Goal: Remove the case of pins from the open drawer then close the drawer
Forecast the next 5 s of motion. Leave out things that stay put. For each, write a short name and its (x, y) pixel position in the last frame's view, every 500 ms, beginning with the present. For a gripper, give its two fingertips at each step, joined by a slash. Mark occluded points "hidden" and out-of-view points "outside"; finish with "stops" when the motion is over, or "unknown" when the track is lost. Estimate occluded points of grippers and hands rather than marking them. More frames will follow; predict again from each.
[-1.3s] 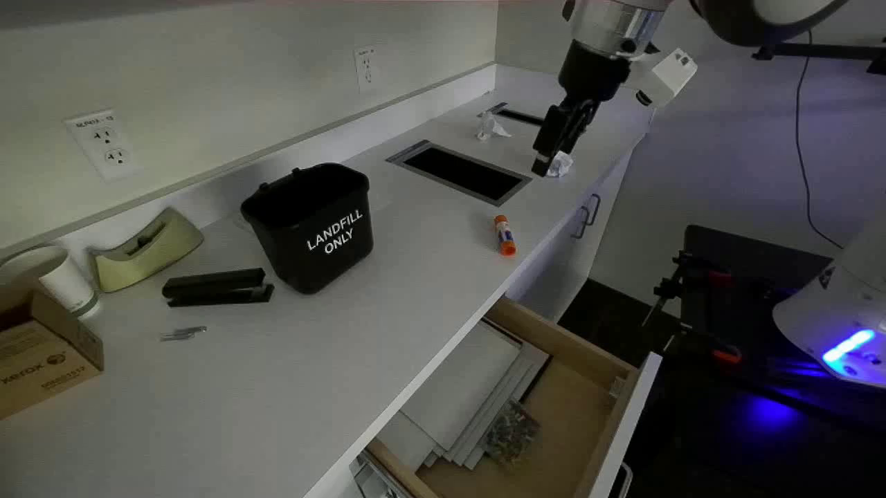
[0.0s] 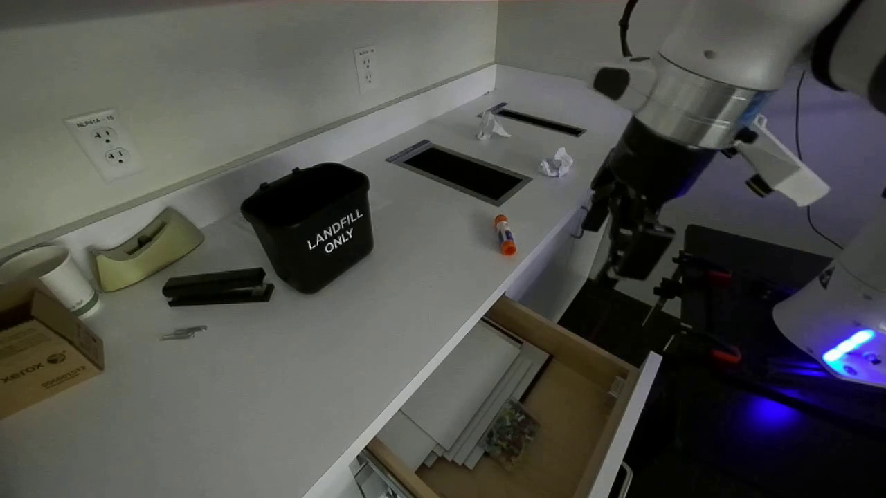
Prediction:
gripper: (587, 231)/(600, 282) (595, 245)/(615, 300) (592, 283)/(628, 346) (560, 342)/(611, 396) (537, 372)/(590, 418) (535, 371)/(587, 417) (518, 384)/(567, 428) (504, 403)/(552, 445) (491, 410)/(536, 451) stops

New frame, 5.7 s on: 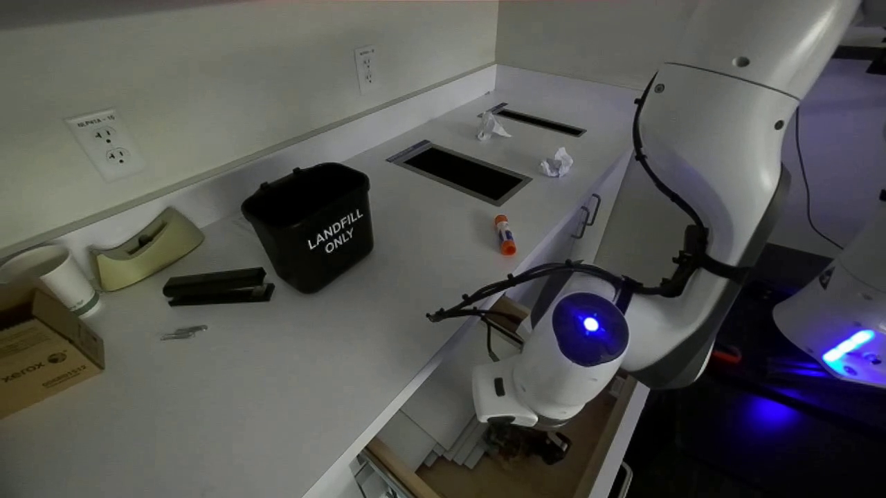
clear case of colorful pins: (509, 434) (501, 415) (493, 396) (481, 339) (474, 289) (463, 278) (451, 280) (439, 282) stops
gripper: (493, 420)/(526, 449) (490, 417)/(522, 447) (485, 375)/(516, 410) (477, 322)/(506, 359) (472, 262)/(492, 297) (471, 261)/(488, 295) (445, 249)/(450, 277) (437, 268)/(438, 295) (436, 269)/(435, 298) (430, 254)/(429, 288) (458, 244)/(470, 284)

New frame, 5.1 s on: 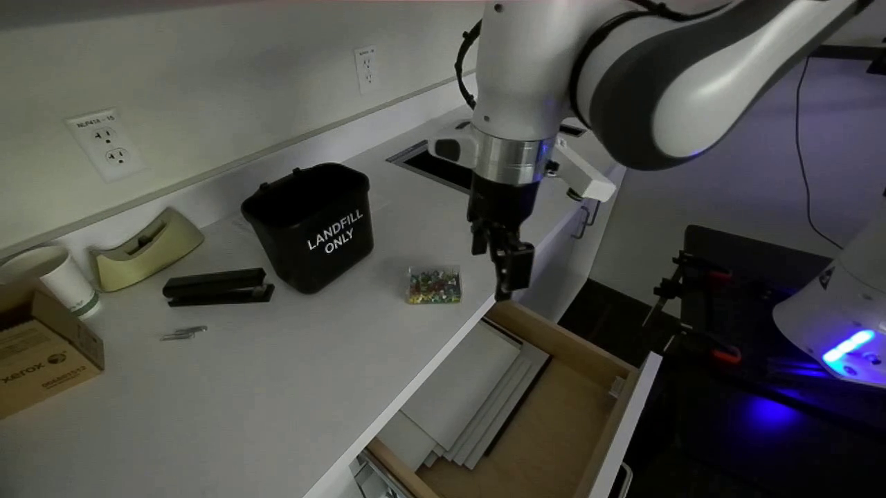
wooden drawer with white front: (509, 418) (509, 418) (509, 418) (509, 418) (509, 418) (509, 418) (509, 418) (508, 417) (504, 415) (500, 413) (485, 406)
gripper: (477, 254)/(499, 296) (503, 269)/(536, 312) (516, 296)/(562, 341) (633, 407)/(716, 448) (660, 422)/(746, 459) (644, 429)/(703, 441) (662, 497)/(675, 494) outside outside (616, 490)/(617, 489) (580, 458)/(580, 458)

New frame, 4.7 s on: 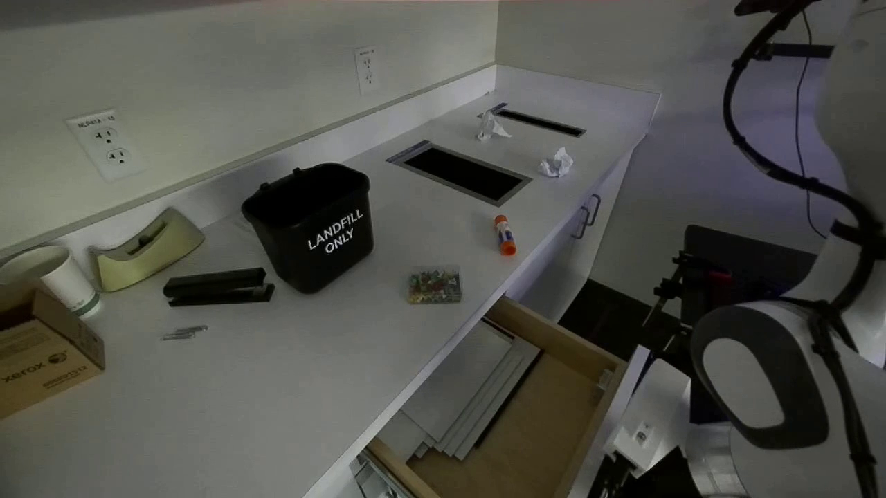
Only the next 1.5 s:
wooden drawer with white front: (498, 412) (474, 400) (450, 388) (433, 380)
gripper: (603, 481)/(603, 480) (560, 435)/(560, 435) (518, 402)/(518, 401) (490, 377)/(491, 377)

